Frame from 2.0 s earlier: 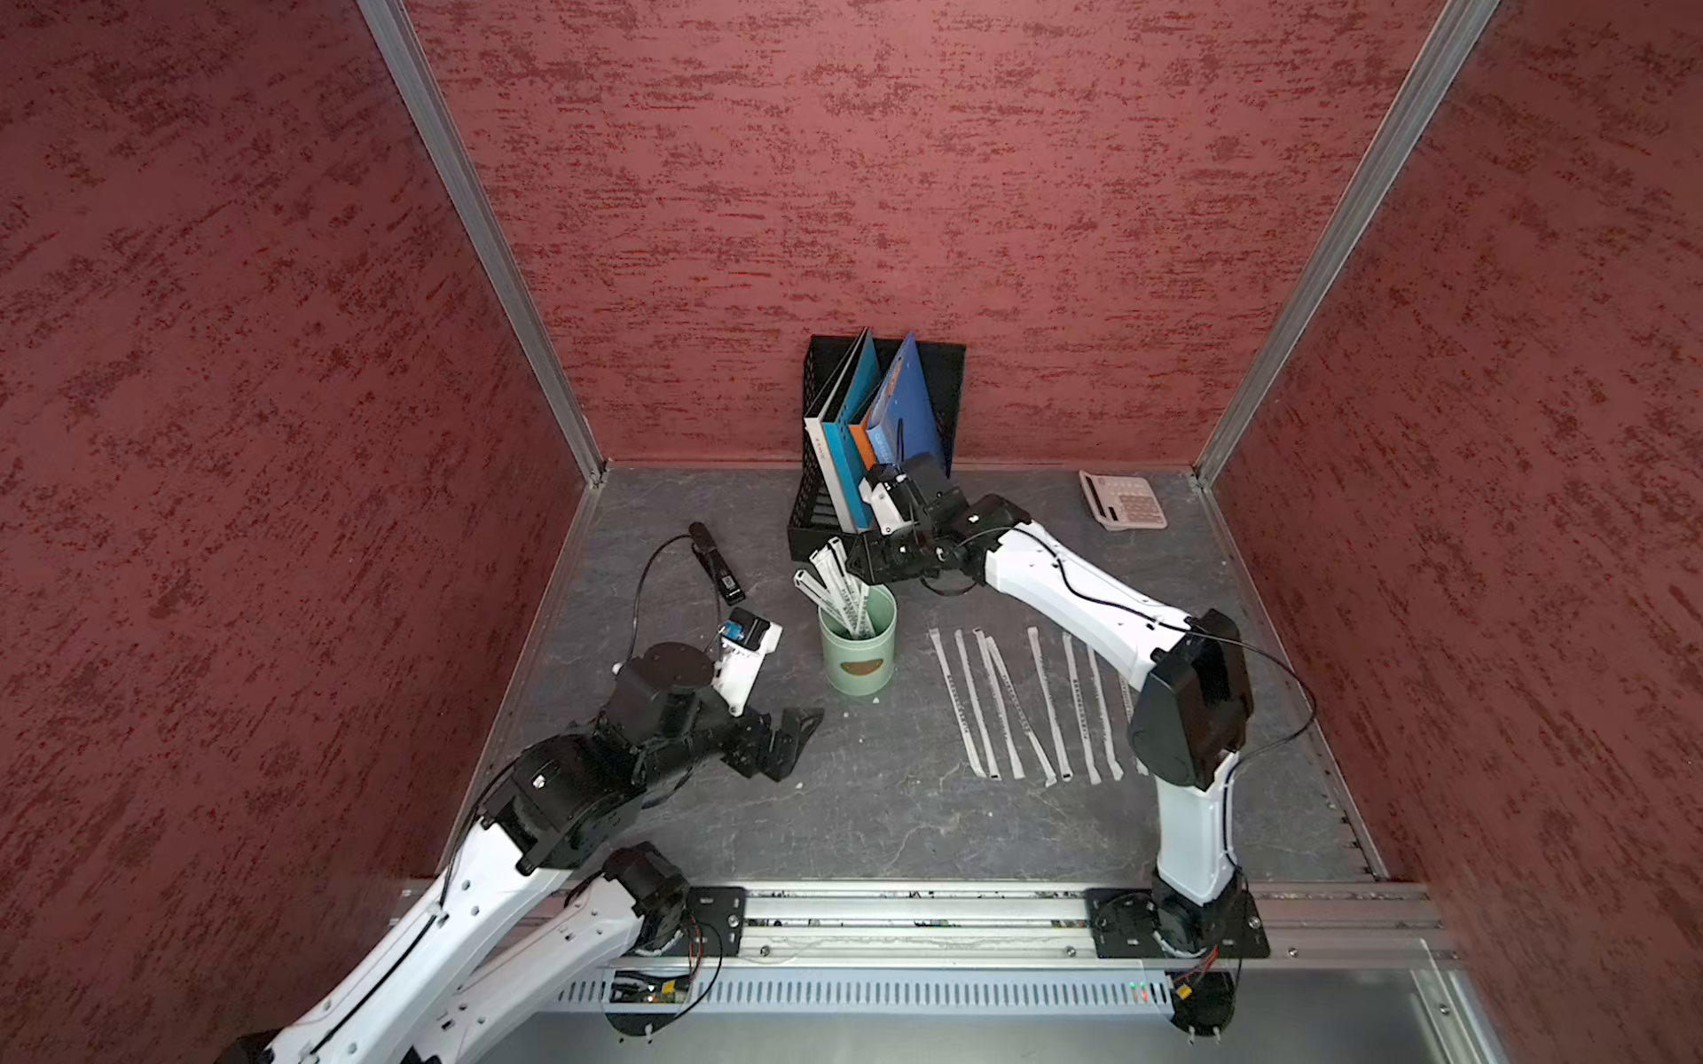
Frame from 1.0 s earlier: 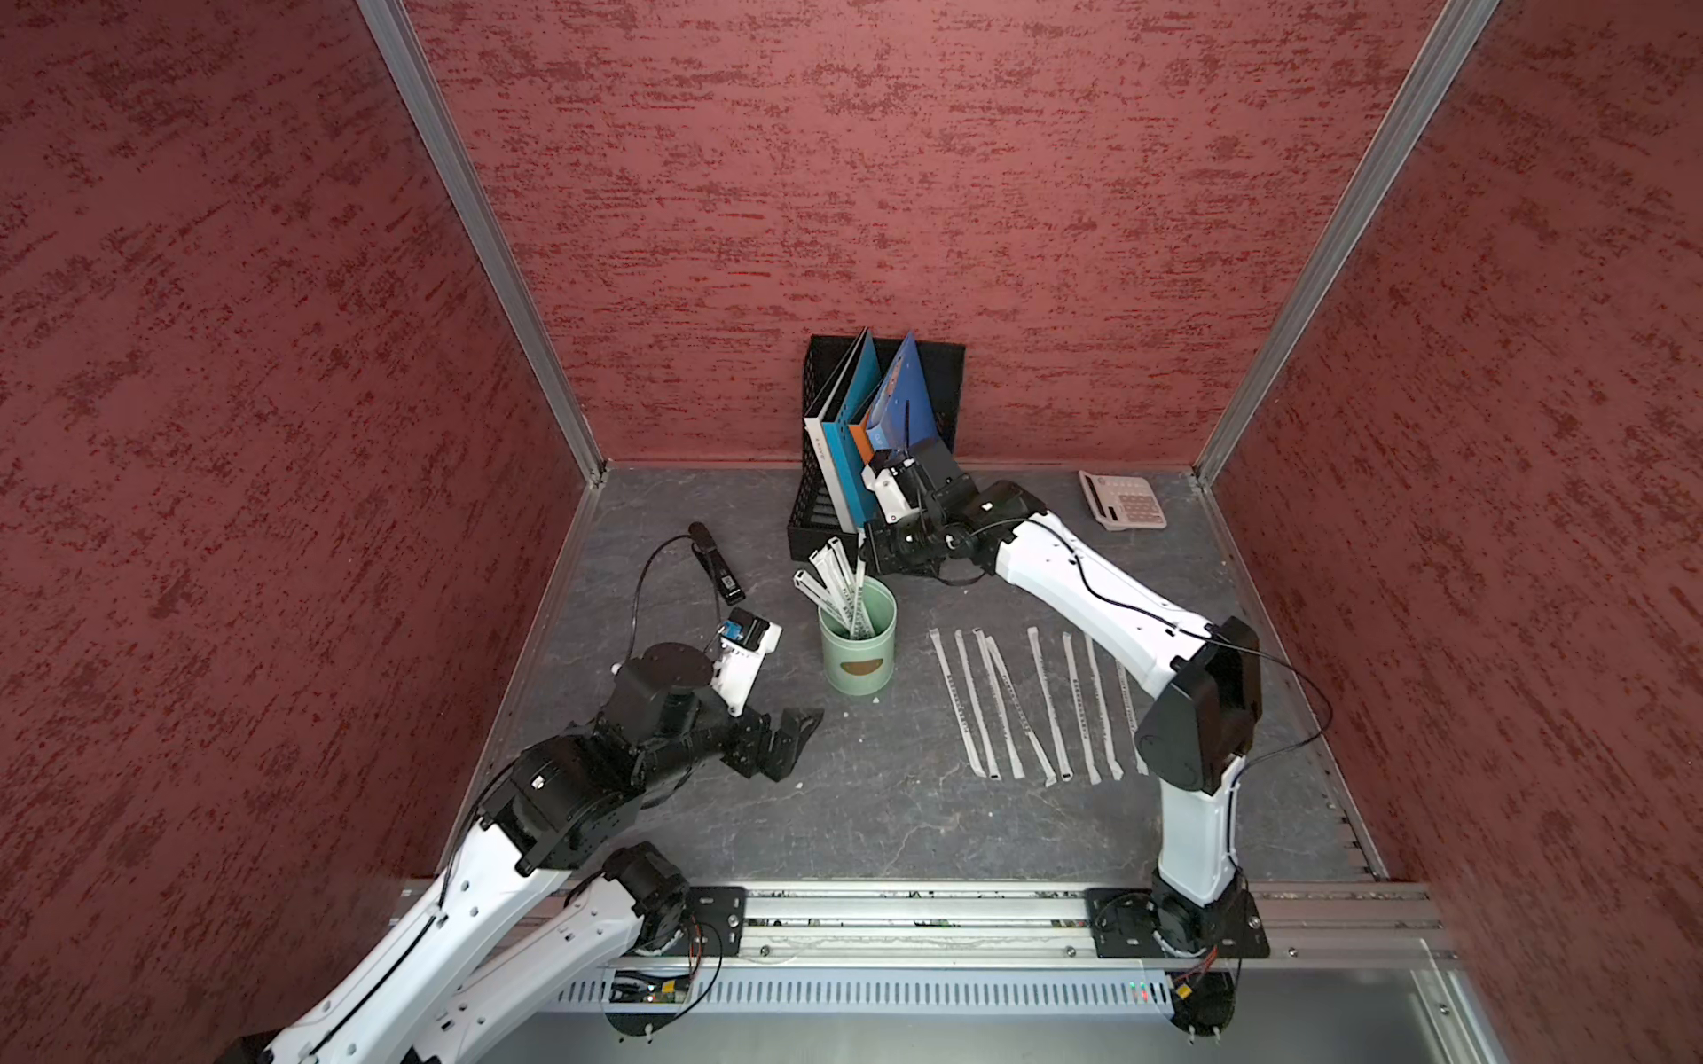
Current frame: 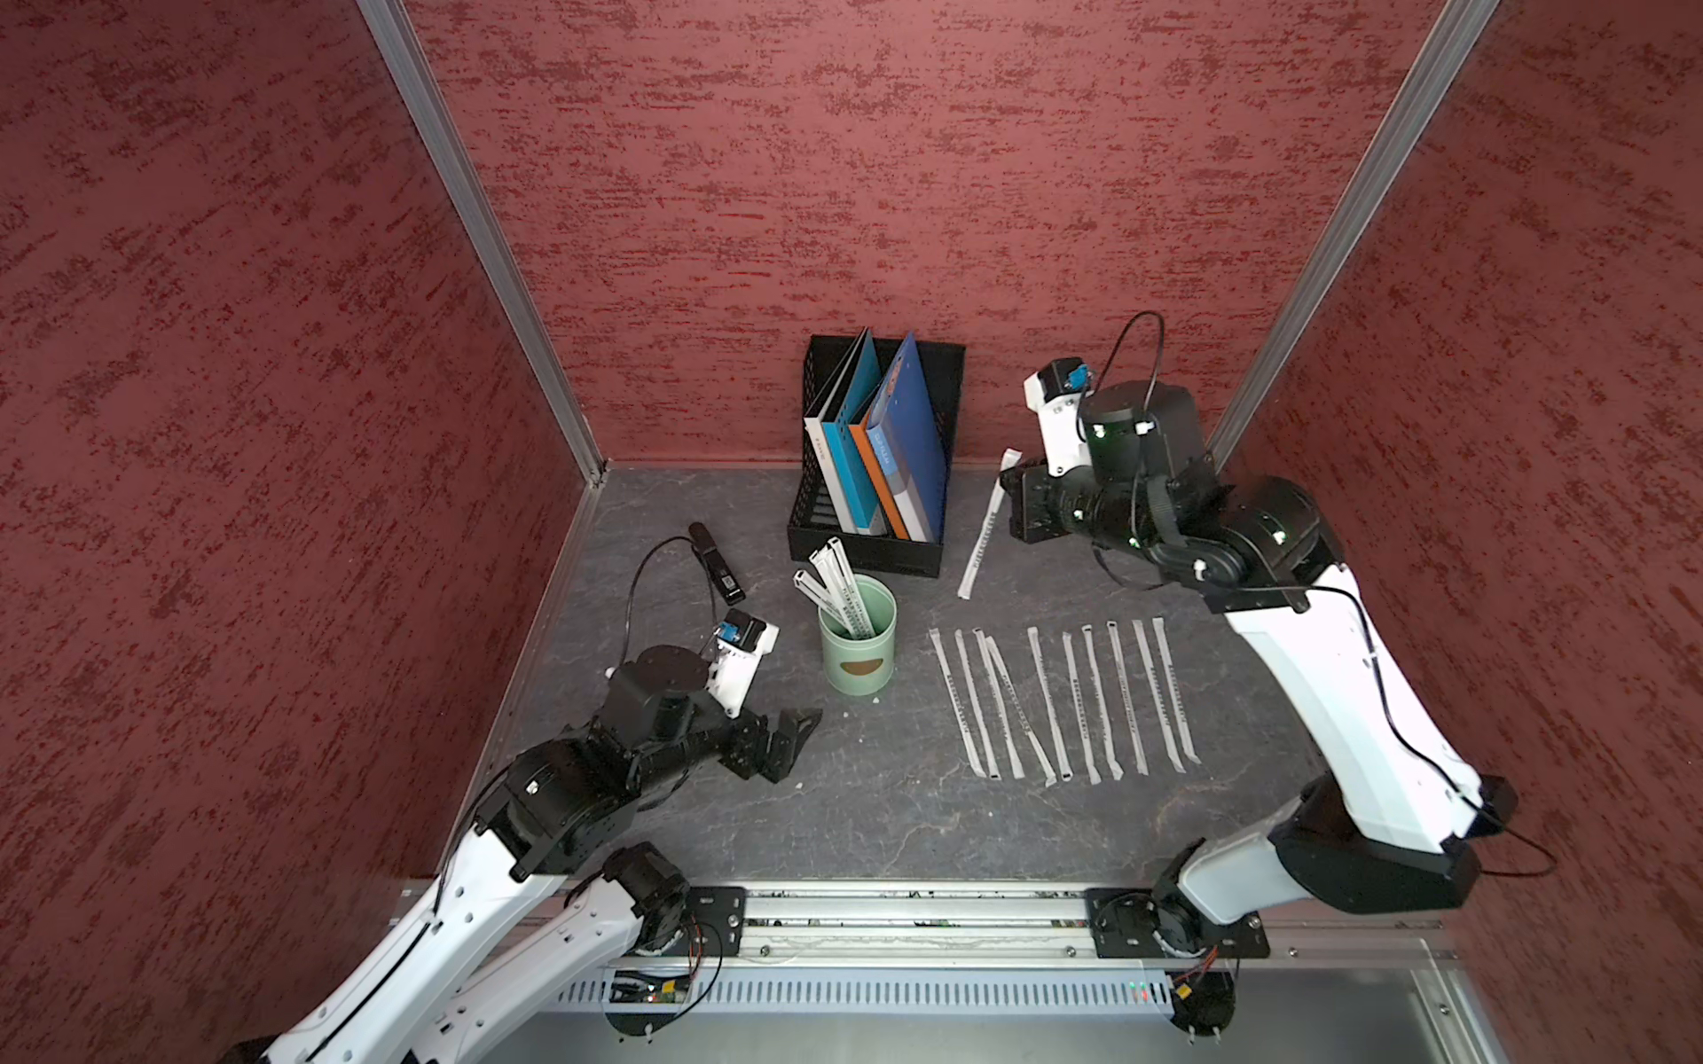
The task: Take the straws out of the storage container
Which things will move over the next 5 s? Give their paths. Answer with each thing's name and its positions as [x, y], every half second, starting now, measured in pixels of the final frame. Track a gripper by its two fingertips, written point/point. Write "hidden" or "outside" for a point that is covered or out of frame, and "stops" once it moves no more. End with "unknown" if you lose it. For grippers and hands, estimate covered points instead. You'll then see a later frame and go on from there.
white paper-wrapped straw: [990, 524] [1126, 601] [1153, 635] [1181, 669] [1197, 690] [1197, 693] [1197, 694] [1197, 694] hidden hidden hidden
robot's right gripper: [1007, 476]/[1008, 475] [1118, 533]/[1119, 533] [1183, 586]/[1185, 586] [1207, 620]/[1208, 620] [1191, 639]/[1192, 639] [1191, 635]/[1193, 634] [1186, 632]/[1194, 632] [1037, 557]/[1055, 555] [863, 571]/[877, 566] [827, 575]/[838, 569] [814, 582]/[825, 576]

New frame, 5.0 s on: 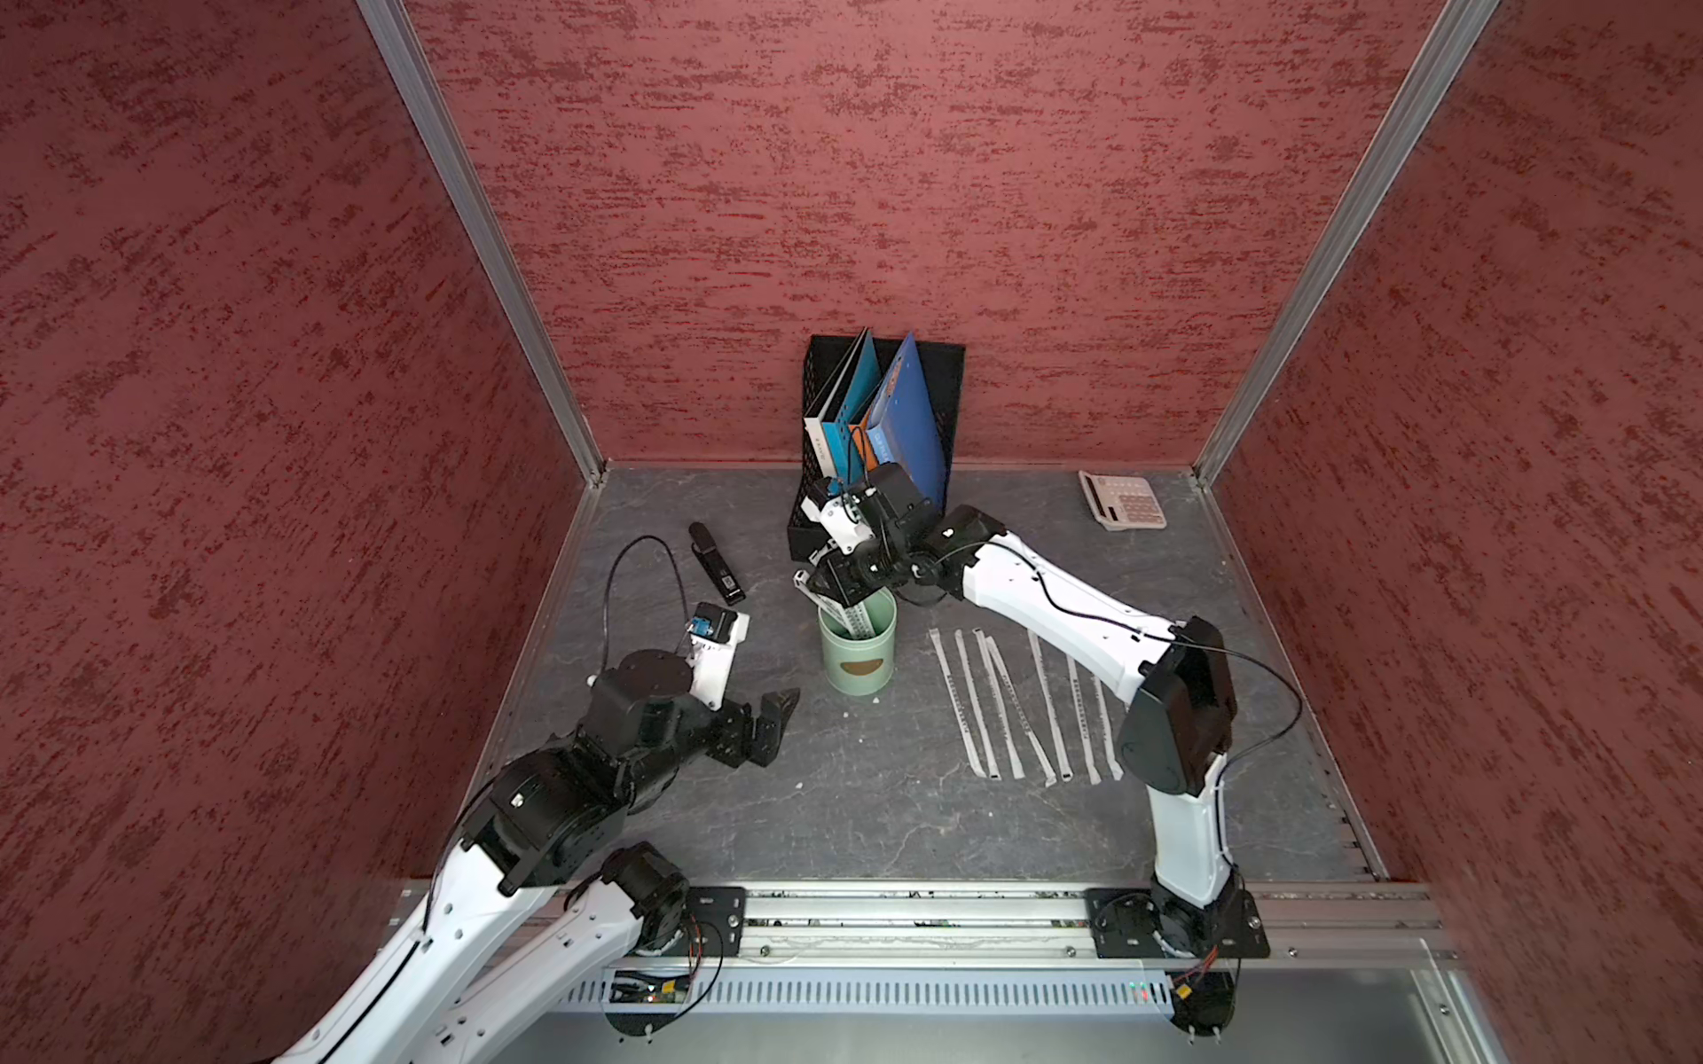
white paper-wrapped straw: [838, 614] [838, 614] [838, 614] [840, 610] [841, 602] [845, 576] [875, 538] [970, 508] [1078, 564] [1184, 640] [1225, 674]
robot's right gripper: [814, 582]/[825, 576] [817, 583]/[828, 577] [817, 585]/[830, 577] [814, 590]/[827, 582] [818, 578]/[820, 577] [830, 537]/[832, 536] [858, 506]/[860, 505] [959, 442]/[960, 441] [1078, 536]/[1079, 536] [1189, 594]/[1190, 593] [1213, 621]/[1214, 621]

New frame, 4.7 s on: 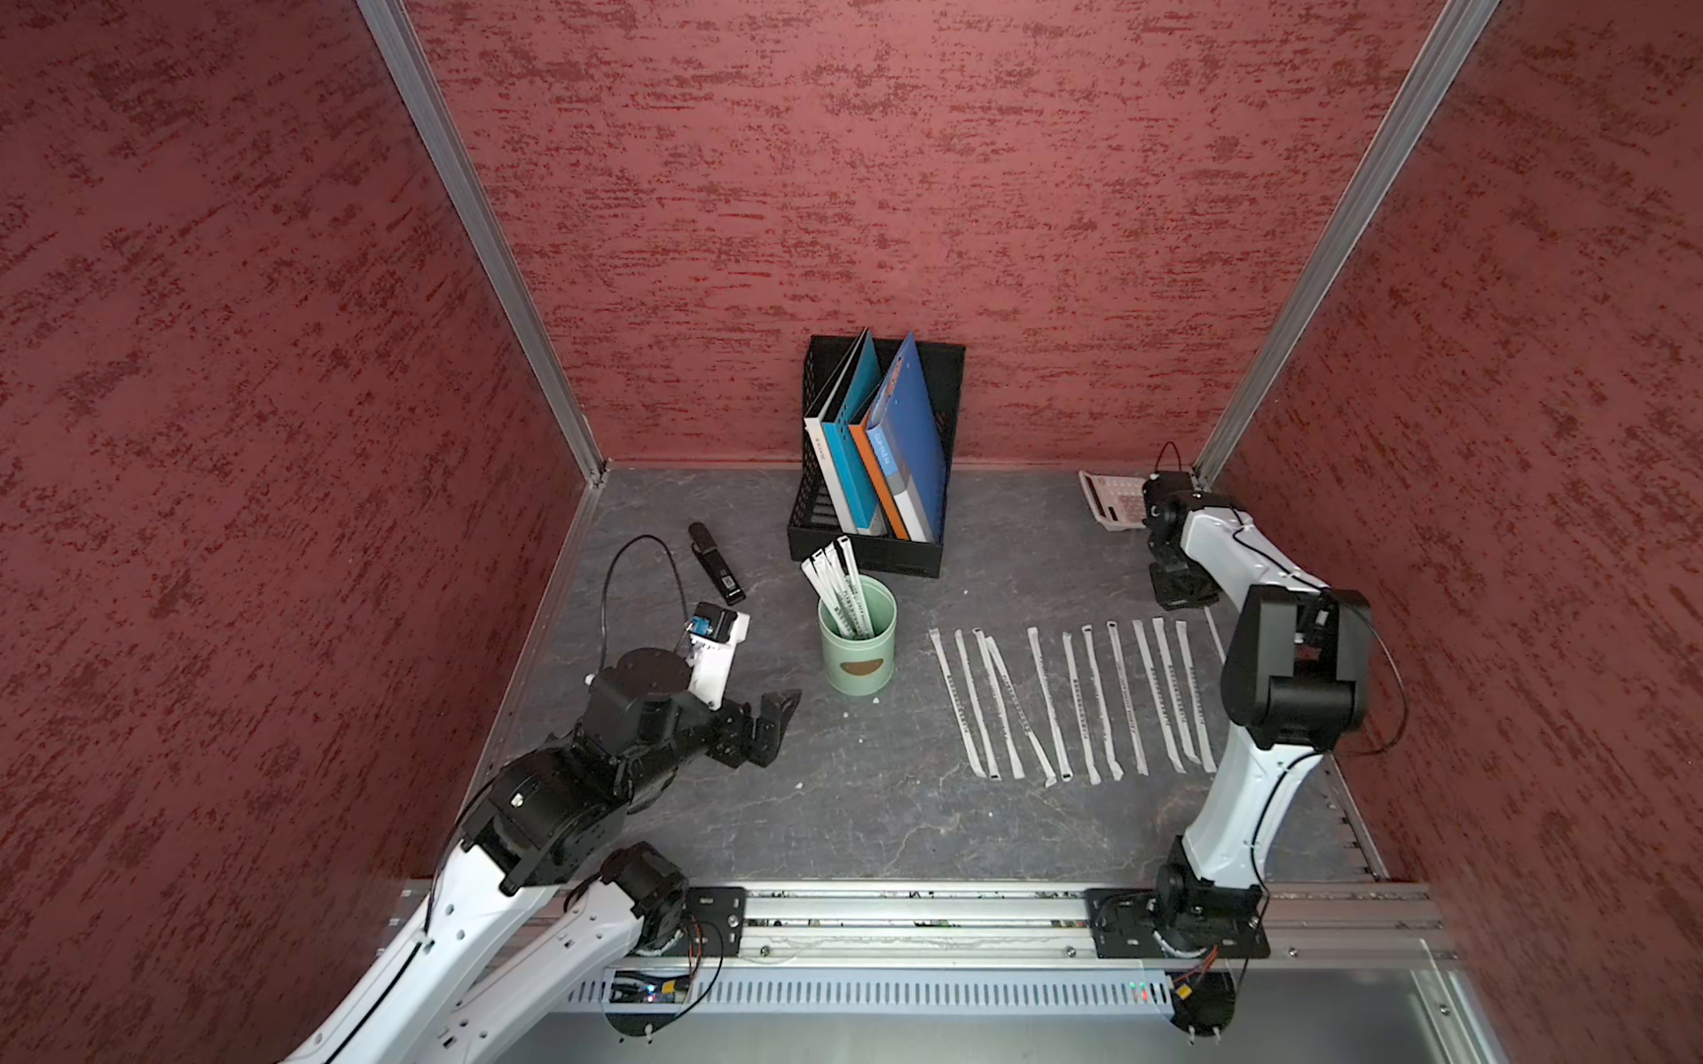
white paper-wrapped straw: [860, 598] [860, 598] [860, 598] [860, 598] [860, 598] [860, 598] [860, 598] [860, 598] [860, 593] [950, 593] [1040, 593]
robot's right gripper: [1207, 602]/[1208, 602] [1213, 629]/[1214, 629] [1211, 640]/[1216, 639] [1209, 627]/[1225, 626] [1070, 558]/[1093, 554] [868, 565]/[886, 558] [843, 562]/[861, 555] [844, 566]/[855, 562] [850, 559]/[852, 558] [889, 489]/[890, 488] [1005, 454]/[1006, 453]

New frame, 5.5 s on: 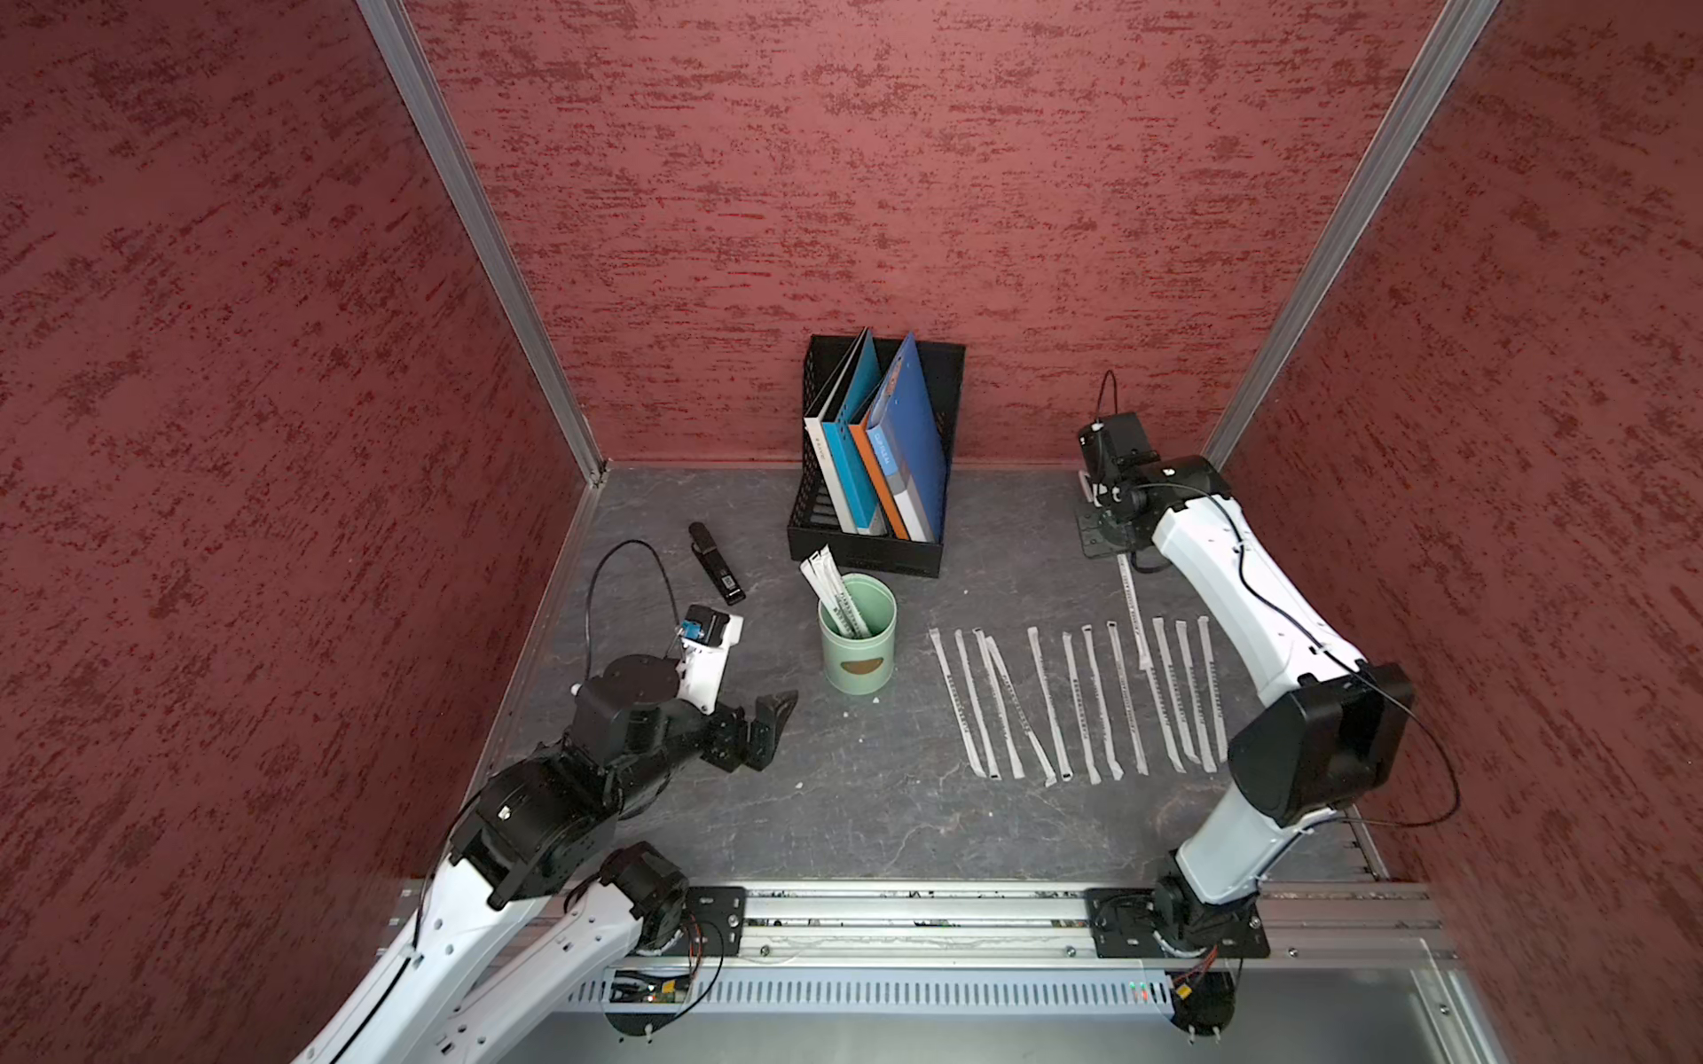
white paper-wrapped straw: [1131, 593] [1184, 634] [1211, 665] [1240, 673] [1256, 652] [1249, 663] [1248, 665] hidden hidden hidden hidden
robot's right gripper: [1115, 534]/[1116, 533] [1168, 571]/[1169, 571] [1194, 601]/[1195, 601] [1225, 609]/[1226, 609] [1240, 591]/[1241, 591] [1238, 591]/[1239, 591] [1239, 599]/[1240, 599] [1228, 613]/[1229, 613] [1235, 622]/[1236, 622] stops

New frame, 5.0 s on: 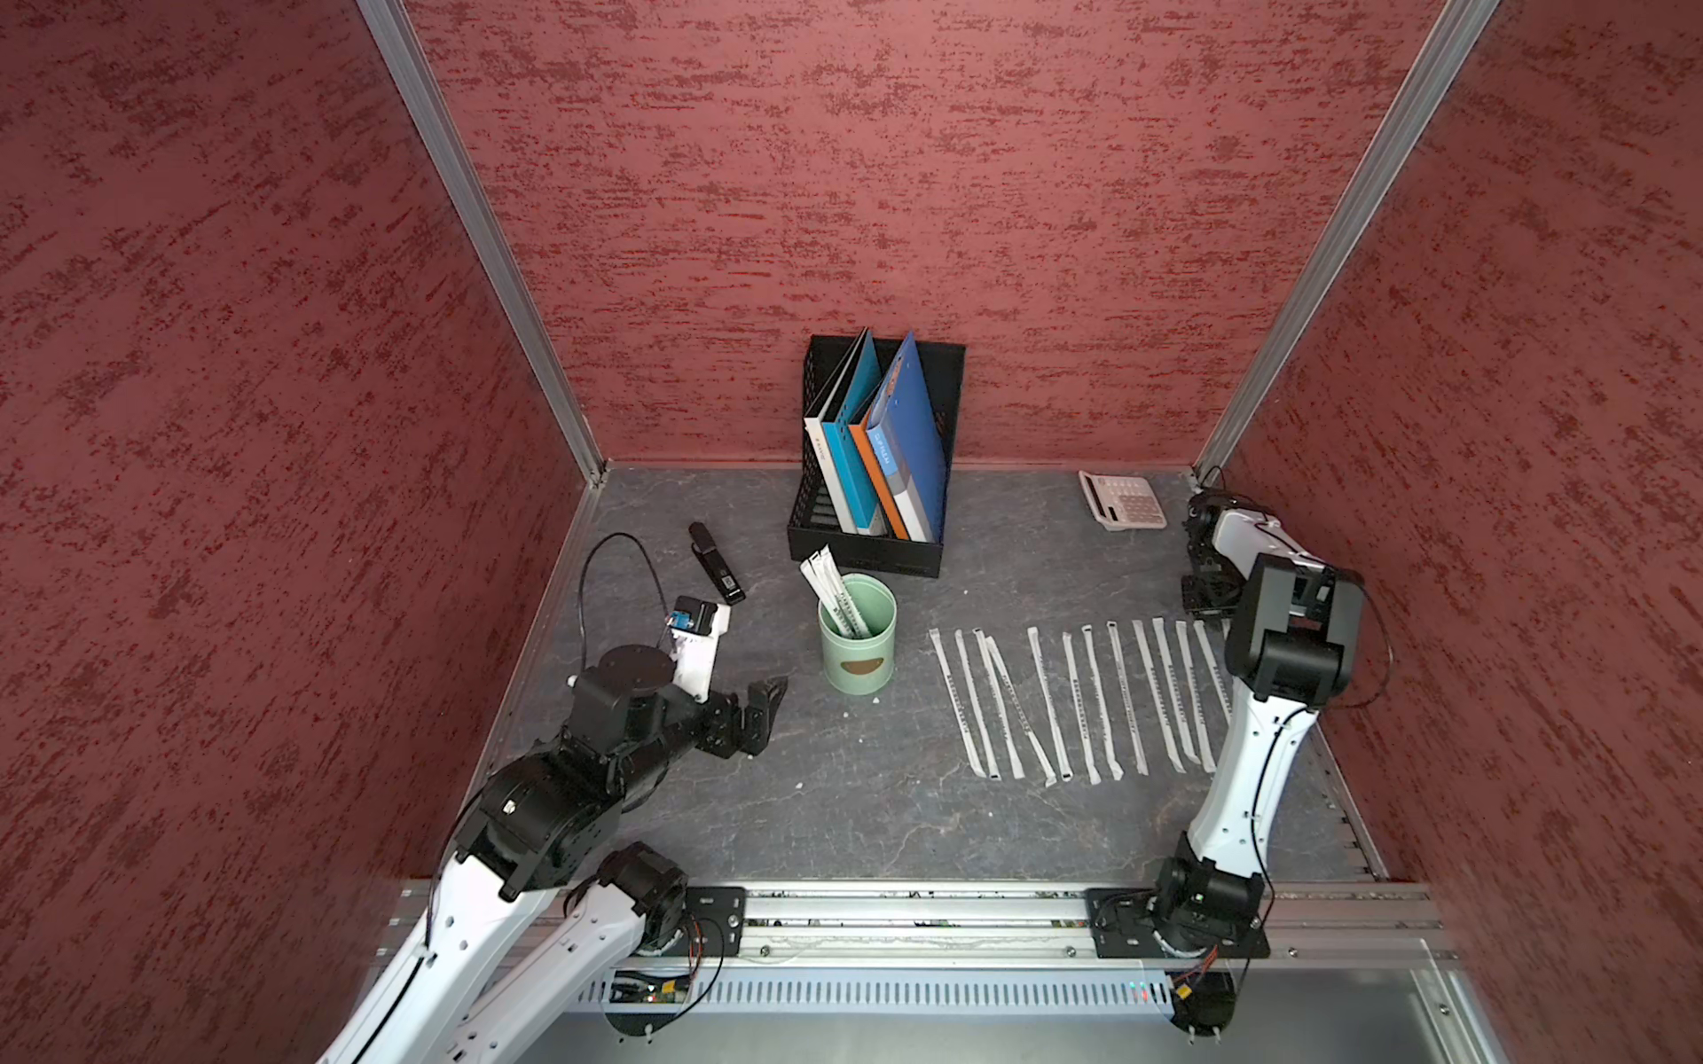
white paper-wrapped straw: [846, 606] [846, 606] [846, 606] [846, 606] [846, 606] [846, 606] [846, 606] [846, 606] [847, 605] [848, 602] [866, 578]
robot's right gripper: [1226, 627]/[1238, 626] [1219, 606]/[1237, 605] [1079, 551]/[1104, 547] [906, 541]/[928, 534] [847, 587]/[864, 580] [835, 591]/[851, 584] [834, 591]/[840, 589] [834, 592]/[840, 589] [838, 588]/[841, 586] [841, 587]/[841, 587] [859, 553]/[860, 552]

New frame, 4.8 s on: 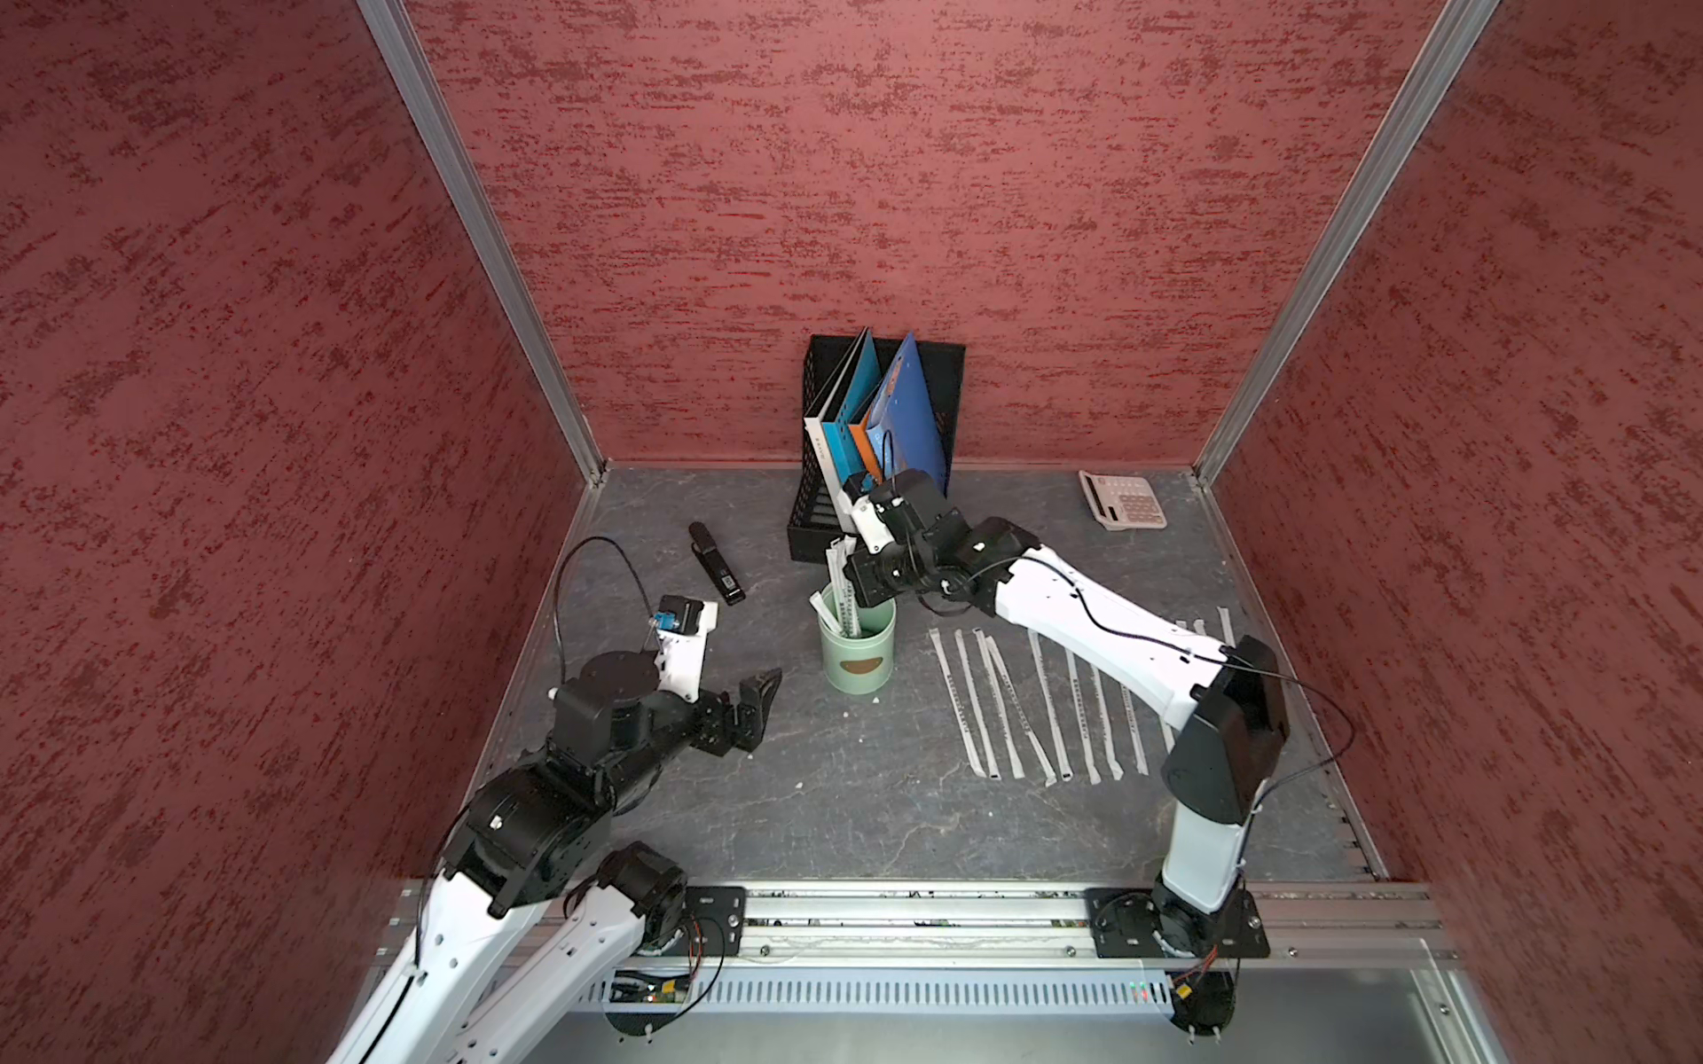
white paper-wrapped straw: [851, 593] [884, 561] [927, 515] [946, 561] [955, 677] [941, 705] [935, 712] stops
robot's right gripper: [848, 573]/[849, 572] [886, 523]/[887, 523] [955, 464]/[956, 464] [935, 513]/[936, 513] [947, 621]/[948, 621] [928, 647]/[928, 647] [925, 655]/[928, 654] [922, 663]/[929, 663] [921, 654]/[936, 654] [916, 604]/[917, 604] [900, 630]/[901, 630]

